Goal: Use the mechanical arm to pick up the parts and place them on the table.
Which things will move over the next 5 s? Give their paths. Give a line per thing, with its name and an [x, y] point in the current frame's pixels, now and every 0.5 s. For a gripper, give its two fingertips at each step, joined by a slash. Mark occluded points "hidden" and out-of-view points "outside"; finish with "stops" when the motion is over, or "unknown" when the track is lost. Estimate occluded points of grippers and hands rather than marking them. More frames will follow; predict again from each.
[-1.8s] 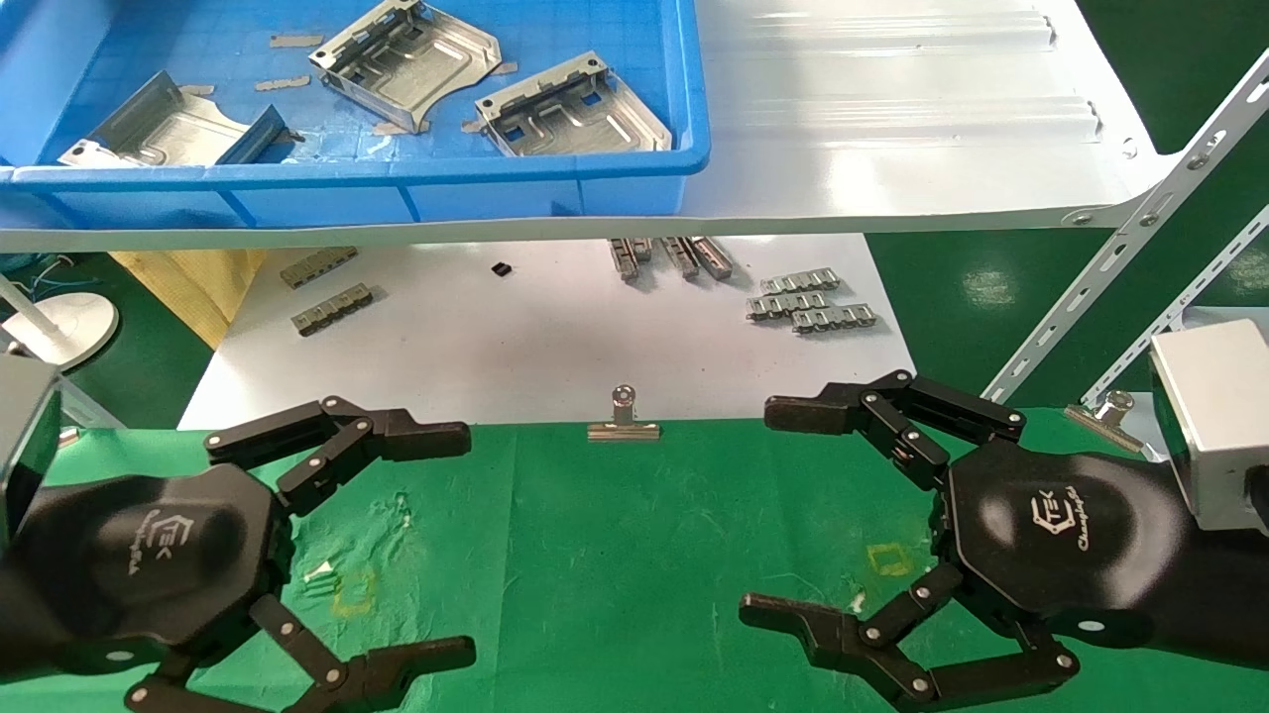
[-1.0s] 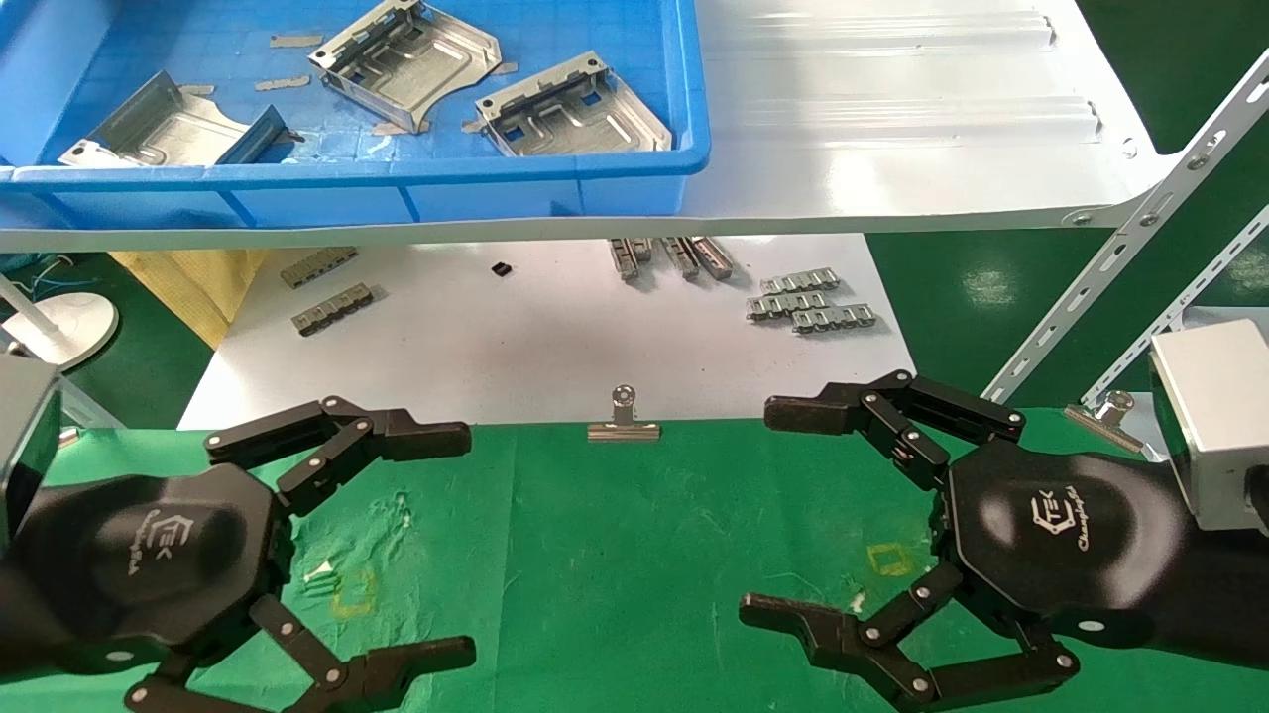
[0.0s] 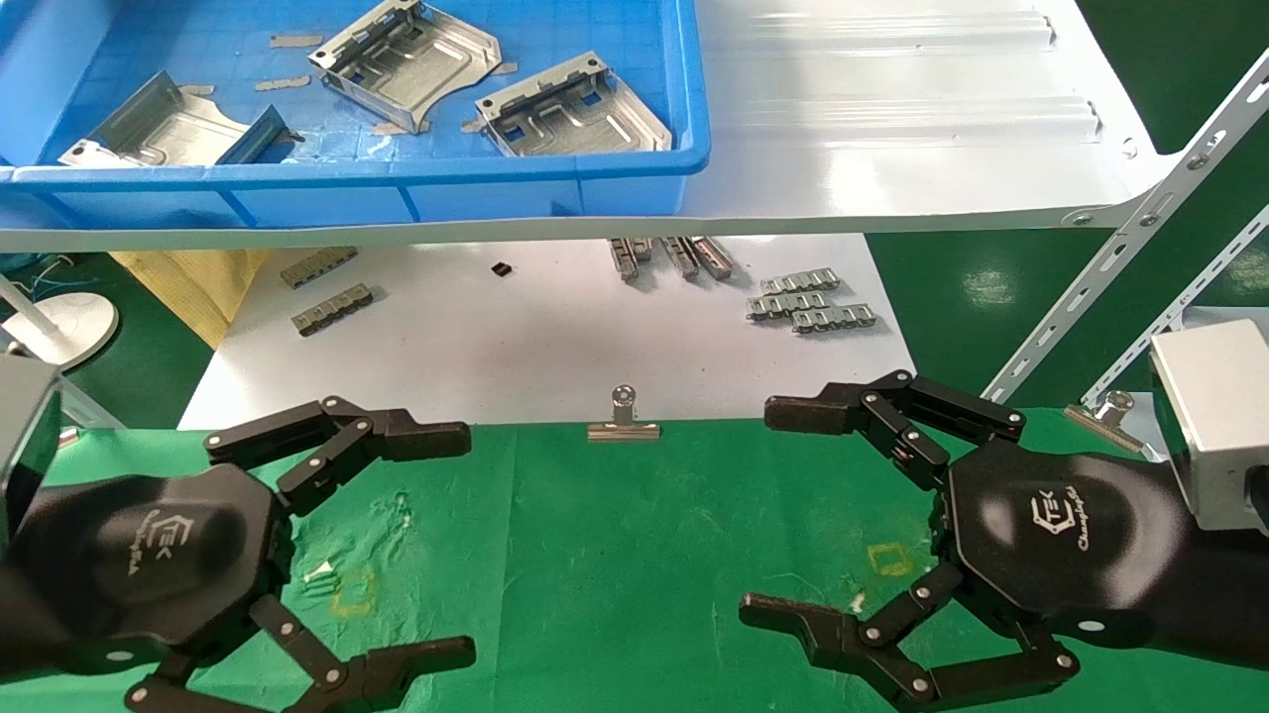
robot's left gripper: [468, 624]/[464, 448] [468, 624]/[464, 448] [468, 624]/[464, 448] [468, 624]/[464, 448] [468, 624]/[464, 449] [471, 477]/[452, 324] [480, 71]/outside [421, 20]/outside [400, 39]/outside [384, 49]/[343, 17] outside
robot's right gripper: [754, 609]/[764, 412] [754, 609]/[764, 412] [750, 603]/[760, 415] [734, 572]/[743, 434] [721, 524]/[726, 471] [720, 503]/[721, 490] [720, 501]/[721, 492] [720, 501]/[721, 492] [720, 507]/[722, 486] [724, 540]/[730, 457] [741, 587]/[751, 425]

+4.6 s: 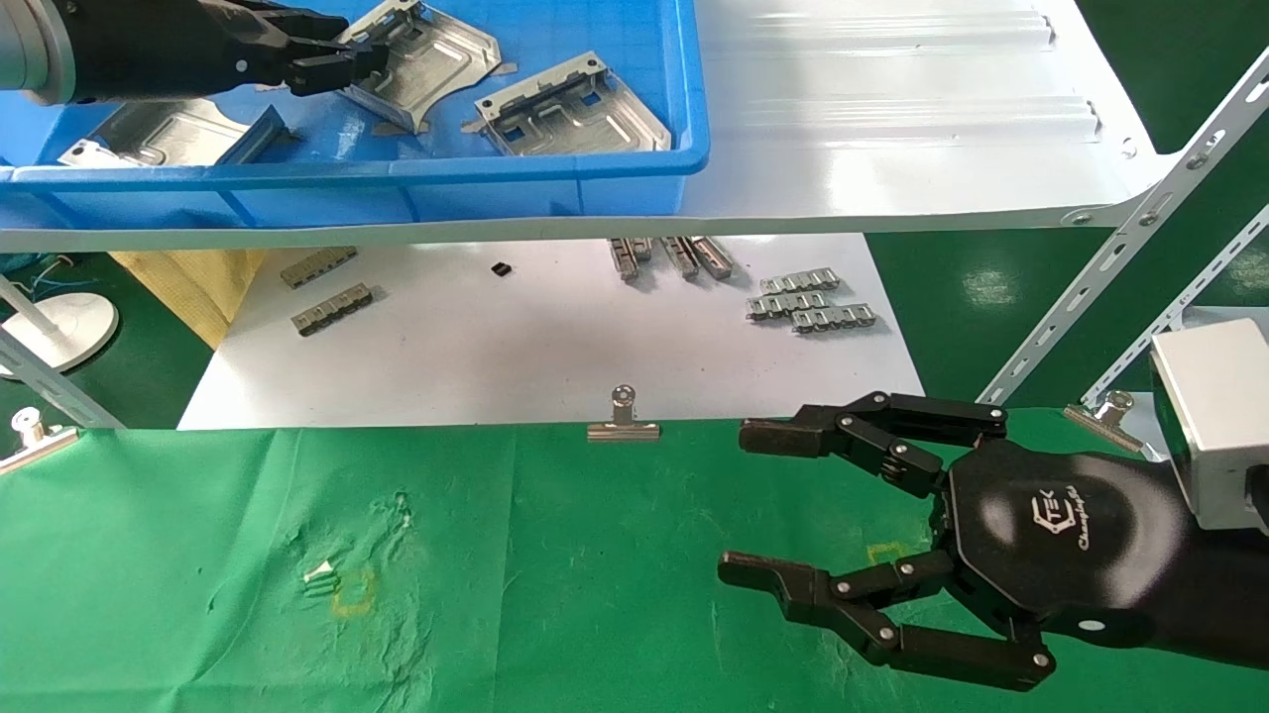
stamped metal bracket: [406, 63] [429, 39] [426, 69] [353, 271] [307, 555] [324, 585] [341, 578] [351, 574] stops
robot's left gripper: [382, 50]/[345, 20] outside outside [303, 234]/[298, 216] [297, 490]/[297, 476] [318, 531]/[319, 517] [313, 532]/[314, 507] [298, 511]/[285, 455] [314, 518]/[295, 432] [365, 513]/[344, 411] [410, 521]/[392, 405]
robot's right gripper: [726, 548]/[733, 452] [743, 591]/[753, 423] [753, 608]/[764, 412] stops

